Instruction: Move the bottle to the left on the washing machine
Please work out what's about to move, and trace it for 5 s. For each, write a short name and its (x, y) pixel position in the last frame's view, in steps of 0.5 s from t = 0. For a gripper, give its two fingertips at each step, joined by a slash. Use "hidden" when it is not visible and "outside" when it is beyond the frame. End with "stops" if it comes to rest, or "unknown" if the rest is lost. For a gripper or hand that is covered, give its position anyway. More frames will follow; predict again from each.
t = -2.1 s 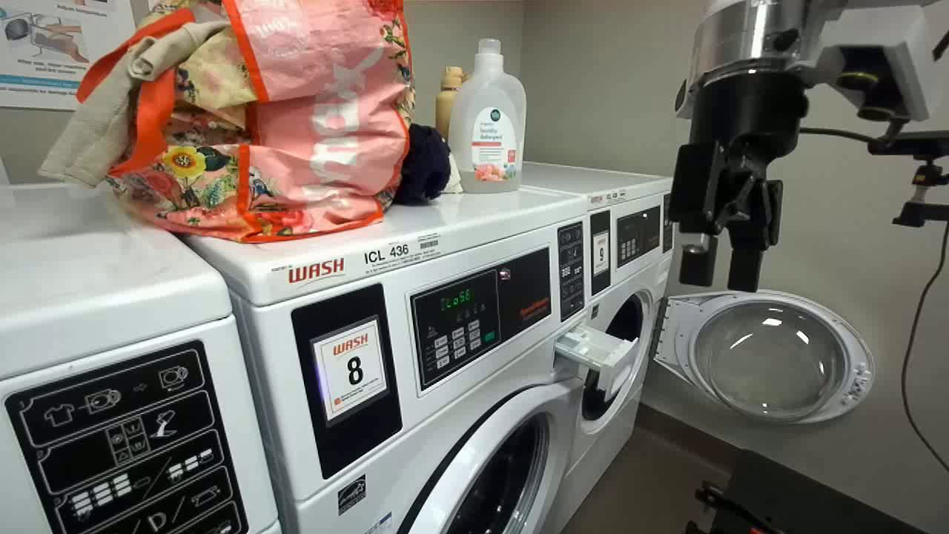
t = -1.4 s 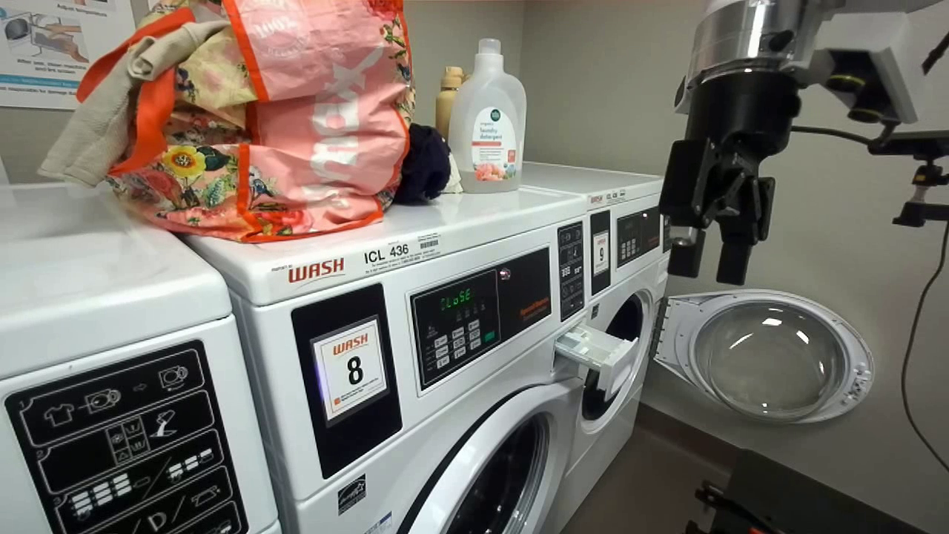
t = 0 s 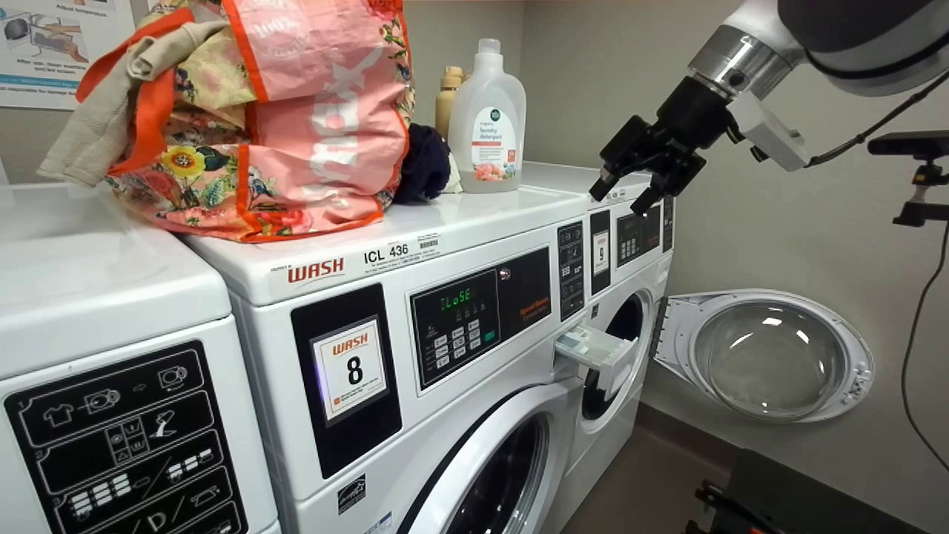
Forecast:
gripper: (632, 210)/(595, 197) (630, 188)/(593, 175) (625, 169)/(590, 157) (620, 138)/(585, 127) (620, 128)/(587, 119) (619, 127)/(586, 118) (606, 124)/(572, 119) (588, 119)/(554, 117) (576, 110)/(543, 109) (585, 105)/(552, 104) (580, 100)/(550, 99)

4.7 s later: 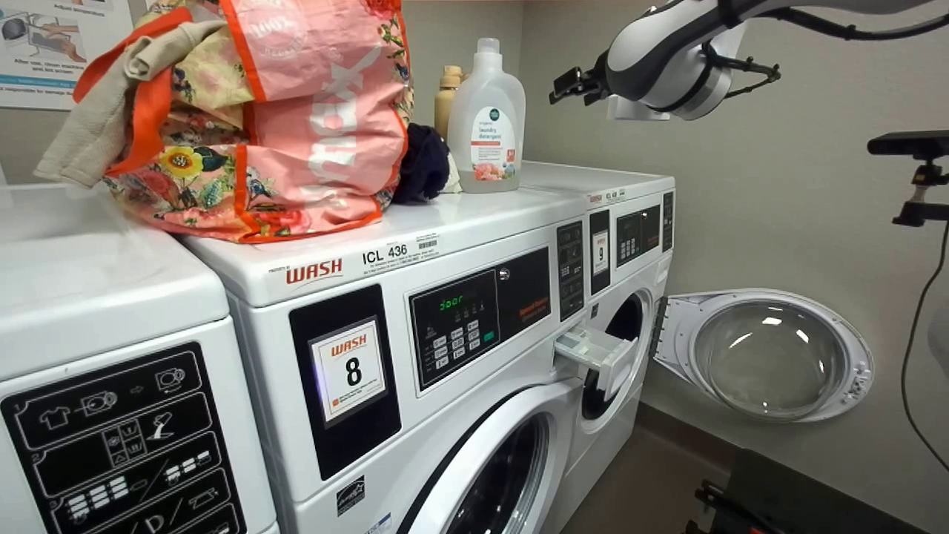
translucent laundry detergent bottle: (488, 123) (488, 123) (488, 123) (488, 123) (488, 123) (488, 123) (488, 123) (488, 122) (489, 121) (503, 103) (506, 86)
gripper: (586, 100)/(553, 99) (581, 106)/(551, 105) (569, 114)/(542, 112) (553, 116)/(529, 113) (539, 118)/(517, 116) (531, 116)/(510, 114) (522, 119)/(506, 117) (513, 120)/(506, 120) (516, 122)/(511, 122) (532, 110)/(527, 109) (540, 91)/(534, 90)

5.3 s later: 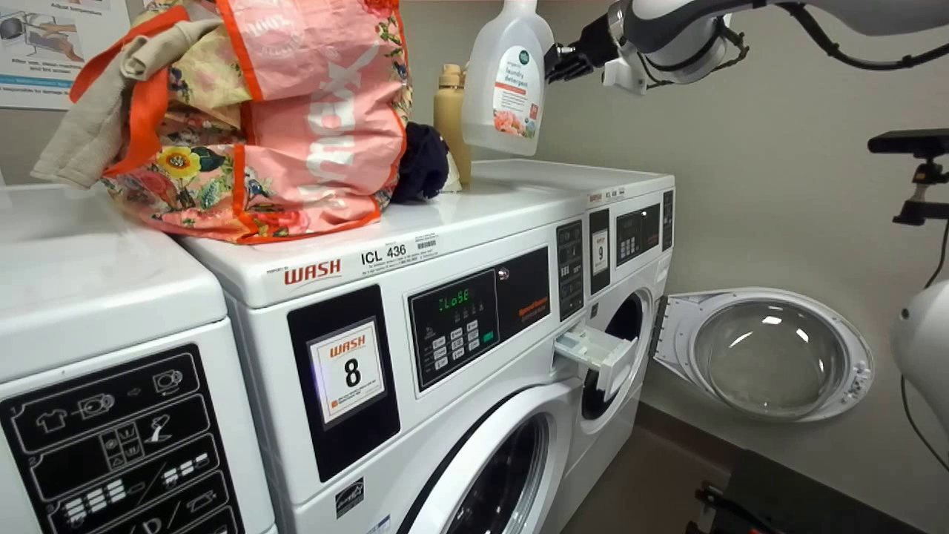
translucent laundry detergent bottle: (506, 77) (505, 70) (497, 74) (492, 87) (480, 93) (445, 93) (409, 92) (371, 92) (329, 94) (301, 94) (297, 96)
pink floral tote bag: (249, 119) (249, 119) (249, 119) (249, 119) (249, 119) (249, 119) (249, 119) (247, 118) (239, 116) (229, 112) (225, 110)
gripper: (540, 83)/(534, 82) (539, 79)/(533, 77) (533, 86)/(527, 85) (529, 98)/(522, 97) (517, 102)/(510, 101) (498, 95)/(492, 94) (457, 92)/(451, 89) (418, 101)/(410, 98) (384, 104)/(376, 101) (363, 103)/(353, 101) (363, 91)/(345, 87)

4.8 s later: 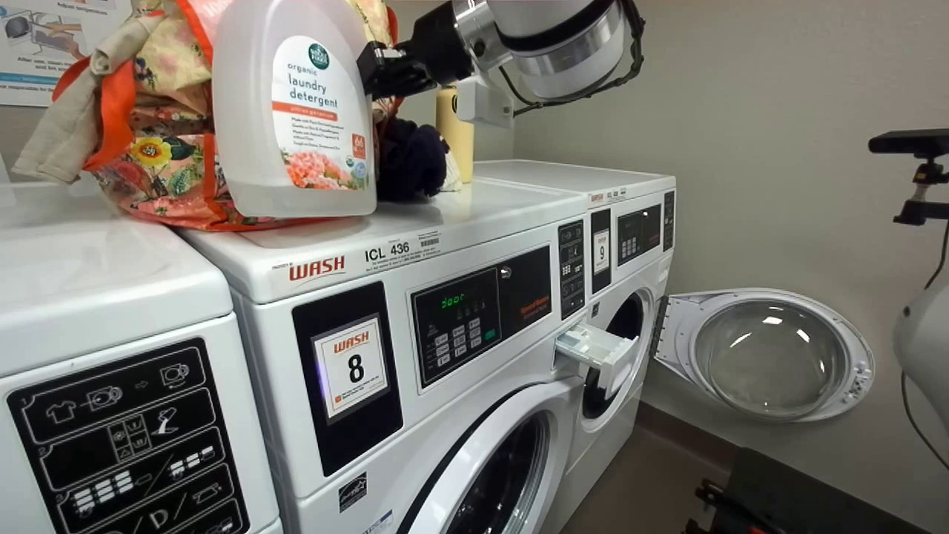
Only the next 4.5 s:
translucent laundry detergent bottle: (292, 89) (304, 106) (309, 109) (316, 111) (326, 113) (336, 115) (338, 116) stops
gripper: (360, 98)/(349, 96) (377, 87)/(344, 80) (393, 92)/(351, 84) (401, 101)/(361, 94) (404, 108)/(366, 98) (409, 117)/(376, 104) (414, 122)/(384, 109) (425, 116)/(398, 103) (448, 104)/(425, 92) (483, 84)/(459, 70)

